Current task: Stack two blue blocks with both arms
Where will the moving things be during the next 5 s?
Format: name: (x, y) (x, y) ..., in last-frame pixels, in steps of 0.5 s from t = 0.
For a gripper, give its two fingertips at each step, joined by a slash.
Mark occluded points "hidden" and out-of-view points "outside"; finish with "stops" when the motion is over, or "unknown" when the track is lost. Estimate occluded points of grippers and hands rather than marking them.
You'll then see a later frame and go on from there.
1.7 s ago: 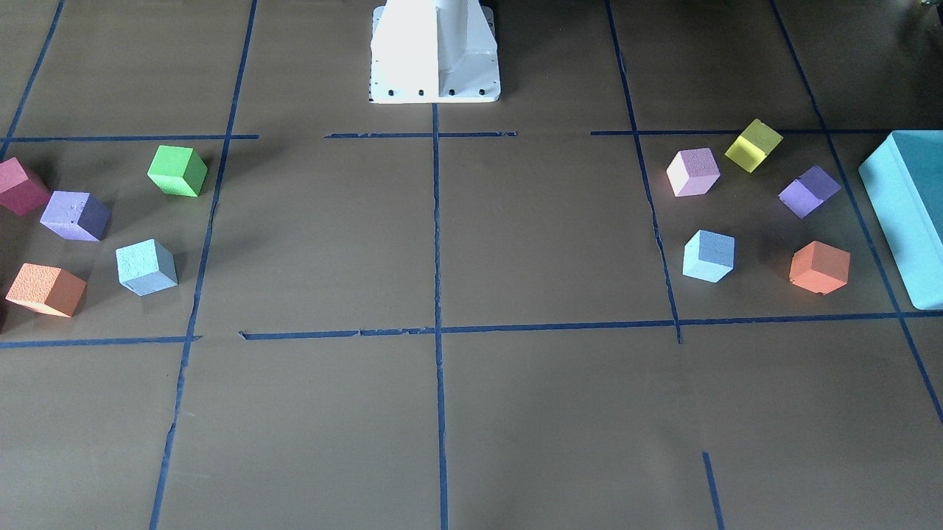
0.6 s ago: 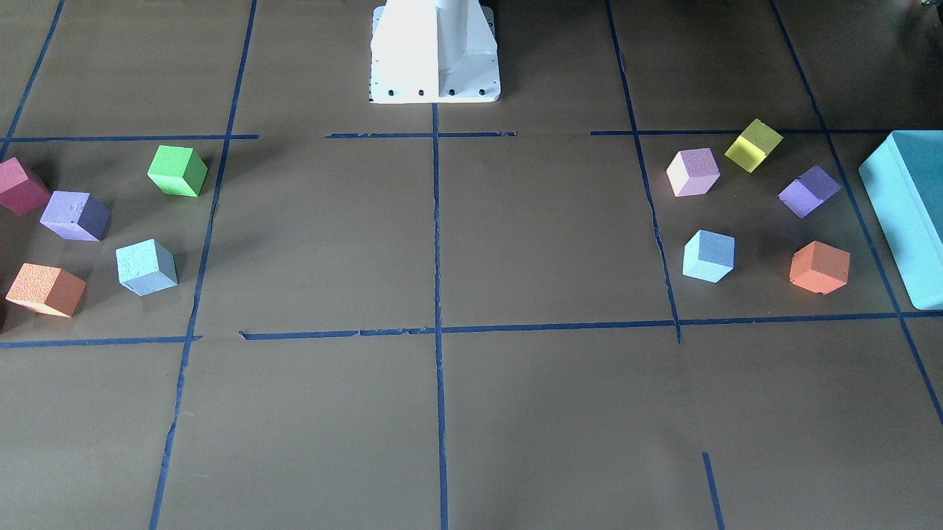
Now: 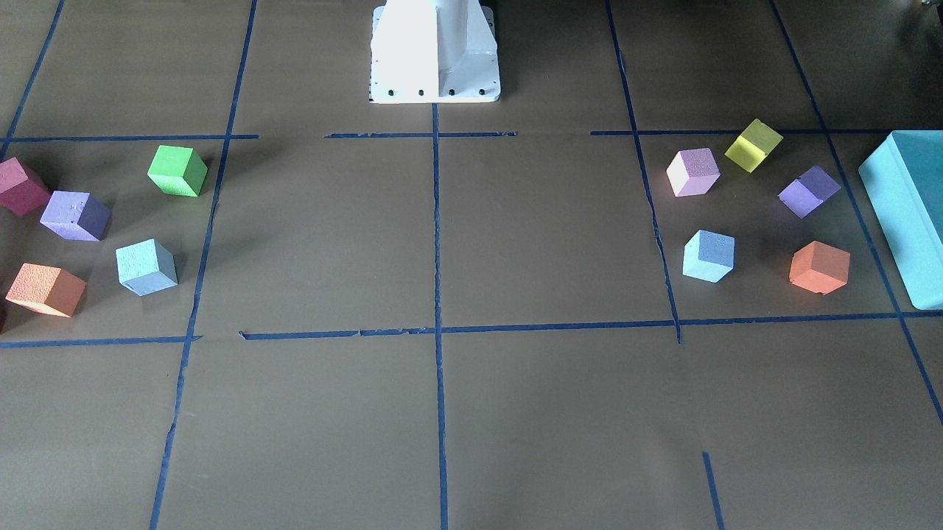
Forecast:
light blue block: (146, 266) (146, 266) (146, 266) (146, 266) (146, 266) (146, 266) (188, 265) (232, 264) (295, 263) (398, 259) (434, 257)
robot's right gripper: outside outside (81, 236)/(15, 245) (145, 256)/(85, 270) (167, 256)/(110, 270) (175, 257)/(120, 270) (170, 261)/(134, 269) (190, 261)/(157, 270) (311, 254)/(277, 259) (432, 254)/(402, 253) (456, 256)/(426, 254)

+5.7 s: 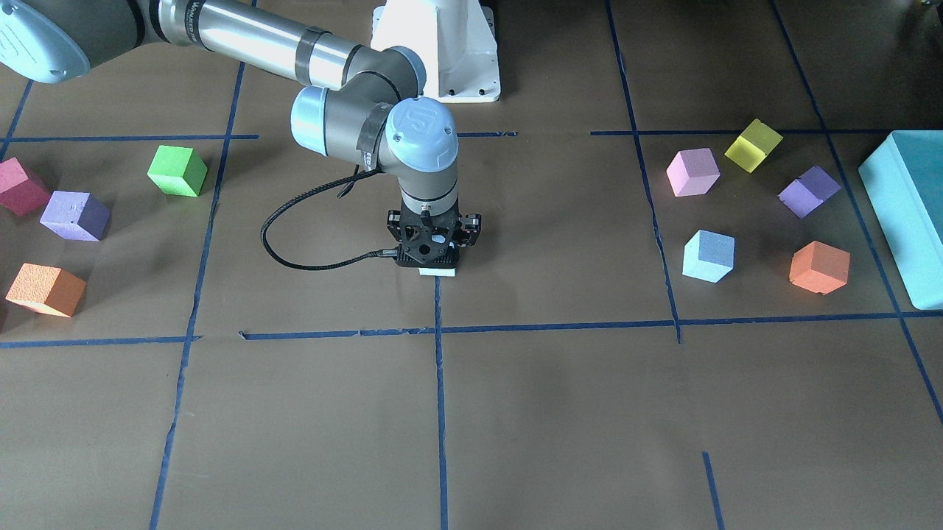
light blue block: (709, 256) (709, 256) (709, 256) (709, 256) (709, 256) (709, 256) (709, 256) (709, 256) (705, 254) (682, 238) (628, 227)
robot's left gripper: outside outside outside outside (859, 182)/(796, 165) (779, 236)/(724, 222) (751, 253)/(700, 241) (734, 260)/(684, 247) (723, 260)/(684, 251) (707, 241)/(677, 234) (656, 224)/(621, 219)
robot's right gripper: (456, 252)/(424, 250) (468, 247)/(416, 245) (457, 210)/(396, 207) (338, 189)/(270, 186) (154, 219)/(75, 224) (23, 220)/outside outside outside outside outside outside

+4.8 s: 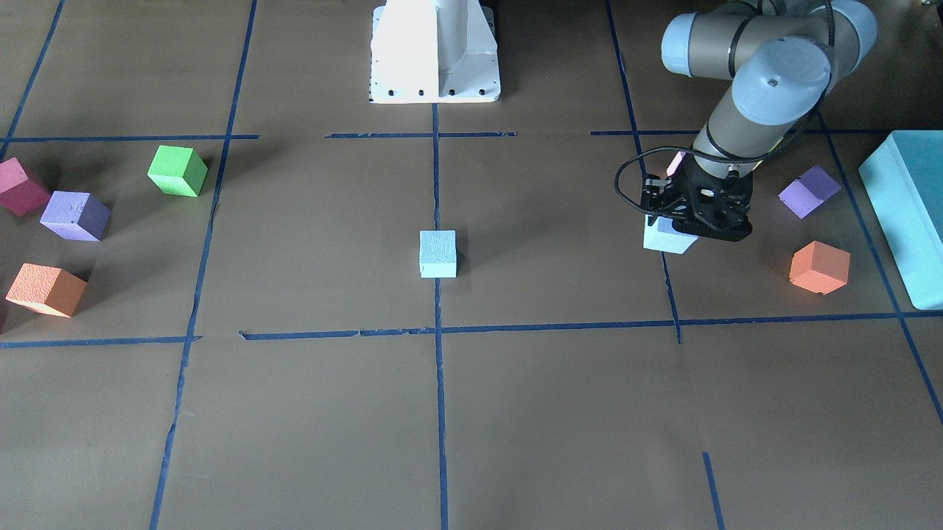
light blue block: (670, 230) (583, 224) (495, 219) (464, 222) (450, 227) (439, 232) stops
robot's left gripper: (684, 228)/(651, 223) (601, 221)/(566, 217) (502, 215)/(467, 212) (466, 226)/(433, 223) (453, 228)/(420, 227) (454, 231)/(422, 230) (455, 234)/(424, 233) (454, 234)/(423, 233) (458, 234)/(416, 234) (458, 237)/(404, 239) (462, 240)/(406, 242)

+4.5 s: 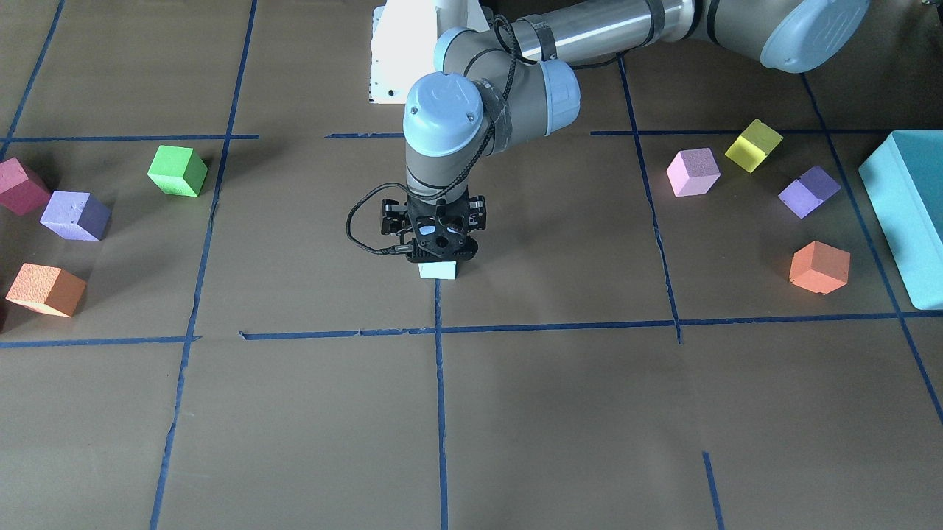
robot's left gripper: (458, 237)/(404, 239) (462, 240)/(406, 242) (486, 217)/(426, 220) (633, 186)/(569, 182) (842, 192)/(774, 183) outside outside stops

